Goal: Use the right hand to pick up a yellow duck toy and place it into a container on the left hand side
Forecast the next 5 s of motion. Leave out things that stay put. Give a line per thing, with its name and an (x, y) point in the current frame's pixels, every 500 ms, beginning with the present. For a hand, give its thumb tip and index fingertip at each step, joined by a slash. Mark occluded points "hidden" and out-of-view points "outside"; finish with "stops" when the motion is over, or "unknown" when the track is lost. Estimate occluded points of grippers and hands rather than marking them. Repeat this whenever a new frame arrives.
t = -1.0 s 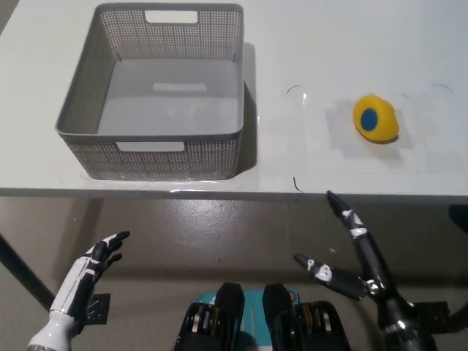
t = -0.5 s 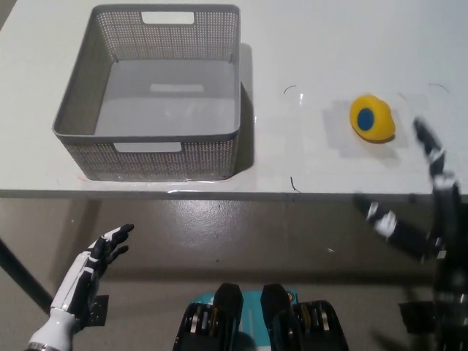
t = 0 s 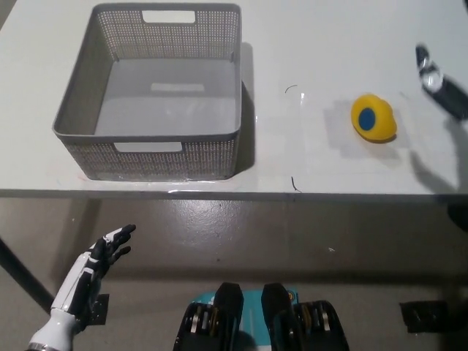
yellow duck toy: (375, 118) (375, 118) (375, 118) (375, 118) (375, 118) (374, 117) (373, 116) (378, 118) (371, 72) hidden hidden
left robot hand: (102, 240)/(135, 227) (103, 241)/(135, 228) (99, 241)/(131, 227) (96, 241)/(127, 227) (94, 241)/(126, 227) (91, 241)/(123, 227) (89, 240)/(122, 226) (88, 233)/(121, 218) (86, 229)/(120, 213) stops
right robot hand: (420, 46)/(464, 0) (384, 23)/(419, 0) (355, 35)/(393, 0) (358, 76)/(382, 39) (351, 103)/(371, 67) (345, 129)/(361, 91) (359, 132)/(357, 91) (363, 127)/(361, 100) (360, 69)/(371, 44) outside outside

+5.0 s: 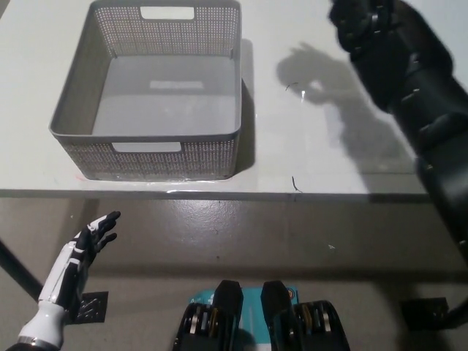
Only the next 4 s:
yellow duck toy: hidden (165, 1) (151, 109) (110, 101) stops
left robot hand: (86, 229)/(119, 214) (94, 232)/(125, 217) (97, 226)/(129, 212) (107, 223)/(138, 209) (110, 223)/(141, 210) (113, 224)/(143, 212) (108, 223)/(137, 212) (99, 214)/(129, 202) (96, 205)/(127, 192)
right robot hand: outside (160, 0)/(172, 0) (121, 17)/(152, 0) (162, 27)/(190, 0) (225, 9)/(274, 0) (323, 96)/(358, 28) (336, 192)/(359, 147) (313, 230)/(341, 180) (325, 227)/(356, 175)

